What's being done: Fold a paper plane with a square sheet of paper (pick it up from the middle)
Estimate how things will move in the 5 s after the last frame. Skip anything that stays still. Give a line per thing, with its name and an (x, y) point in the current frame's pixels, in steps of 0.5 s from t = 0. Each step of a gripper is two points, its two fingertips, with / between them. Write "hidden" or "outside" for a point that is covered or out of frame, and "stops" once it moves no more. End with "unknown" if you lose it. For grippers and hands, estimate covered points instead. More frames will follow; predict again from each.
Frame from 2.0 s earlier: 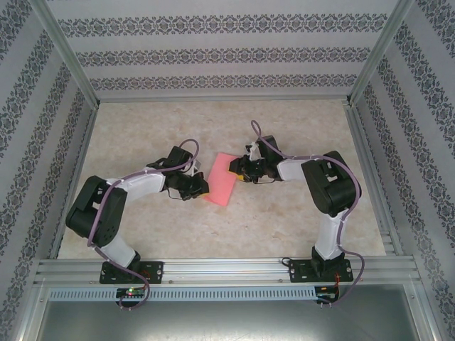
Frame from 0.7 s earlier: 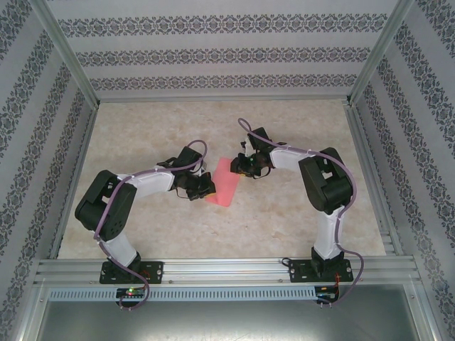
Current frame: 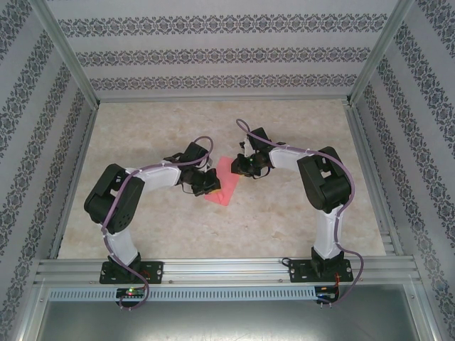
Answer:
robot's left gripper: (222, 190)/(222, 190) (228, 187)/(229, 187) (229, 188)/(229, 188) (230, 189)/(230, 189) (230, 189)/(230, 189) (229, 189)/(233, 187) (229, 188)/(238, 184) (231, 188)/(233, 187) stops
robot's right gripper: (231, 171)/(234, 171) (231, 171)/(233, 171) (231, 173)/(234, 173) (231, 174)/(234, 174) (231, 173)/(234, 174) (233, 170)/(237, 171) (240, 172)/(243, 174) (239, 177)/(240, 178) (231, 181)/(232, 181) stops

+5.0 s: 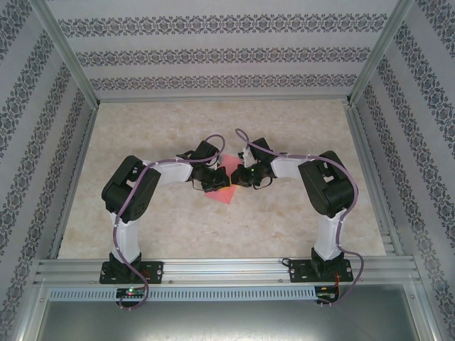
robot's right gripper: (230, 182)/(231, 183) (230, 182)/(231, 182) (229, 181)/(232, 182) (225, 183)/(227, 183) (223, 191)/(224, 191) (222, 193)/(223, 193) (223, 198)/(224, 198) (226, 202)/(226, 202) (230, 210)/(231, 210) (226, 195)/(227, 196) (227, 198)/(228, 199)

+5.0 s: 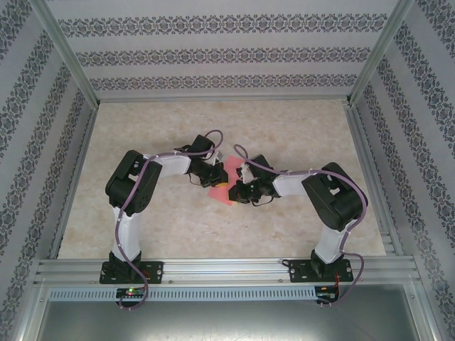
pink sheet of paper: (227, 180) (227, 180) (228, 181) (228, 181) (228, 181) (228, 181) (227, 178) (226, 169) (225, 166) stops
robot's left gripper: (229, 184)/(230, 183) (227, 179)/(228, 178) (224, 175)/(225, 174) (220, 169)/(222, 168) (219, 180)/(224, 178) (218, 180)/(226, 177) (213, 177)/(224, 172) (218, 172)/(226, 164) (223, 165)/(229, 158) (224, 165)/(229, 159) (225, 166)/(227, 164)
robot's right gripper: (227, 198)/(228, 199) (228, 199)/(228, 199) (229, 199)/(230, 199) (229, 193)/(232, 194) (231, 175)/(238, 177) (226, 183)/(231, 184) (226, 180)/(227, 180) (226, 170)/(226, 170) (226, 164)/(226, 164) stops

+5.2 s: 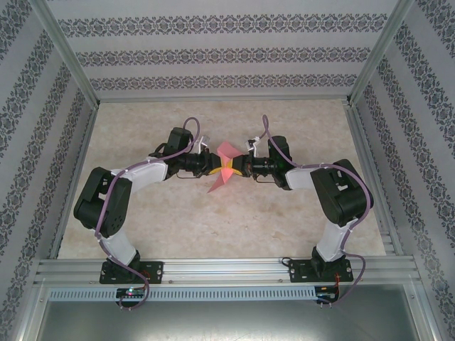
pink sheet of paper: (225, 165) (226, 163) (227, 162) (226, 162) (227, 162) (248, 167) (250, 172) (240, 179) (237, 181) stops
robot's left gripper: (225, 168)/(226, 166) (225, 166)/(225, 166) (226, 163)/(226, 163) (225, 165)/(226, 164) (223, 169)/(227, 165) (220, 168)/(227, 162) (215, 165)/(222, 158) (204, 179)/(212, 172) (208, 177)/(215, 171) (229, 180)/(234, 178) (231, 187)/(236, 186)
robot's right gripper: (227, 165)/(227, 166) (233, 164)/(236, 169) (225, 170)/(230, 177) (225, 168)/(227, 172) (227, 171)/(227, 172) (244, 175)/(244, 175) (258, 179)/(259, 179) (230, 190)/(236, 187) (231, 183)/(241, 183) (250, 184)/(260, 186) (250, 185)/(259, 187)

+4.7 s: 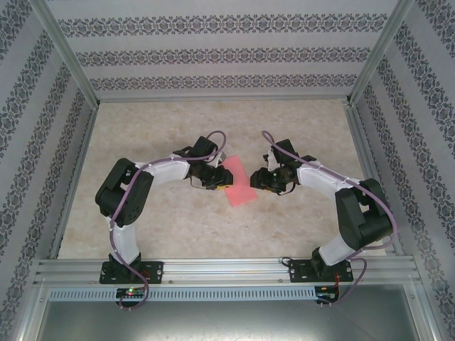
robot's right gripper: (250, 184)/(260, 187) (249, 186)/(259, 188) (246, 188)/(254, 191) (245, 186)/(248, 187) (239, 186)/(239, 186) (235, 184)/(235, 184) (234, 184)/(234, 184) (233, 184)/(234, 184) (231, 185)/(231, 186) stops

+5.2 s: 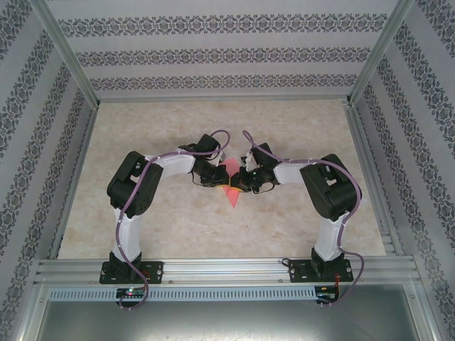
robot's left gripper: (228, 185)/(230, 185) (228, 185)/(230, 184) (224, 183)/(228, 182) (220, 182)/(226, 180) (225, 180)/(227, 180) (225, 185)/(227, 185) (225, 185)/(229, 184) (226, 184)/(230, 183) (227, 177)/(231, 176) stops

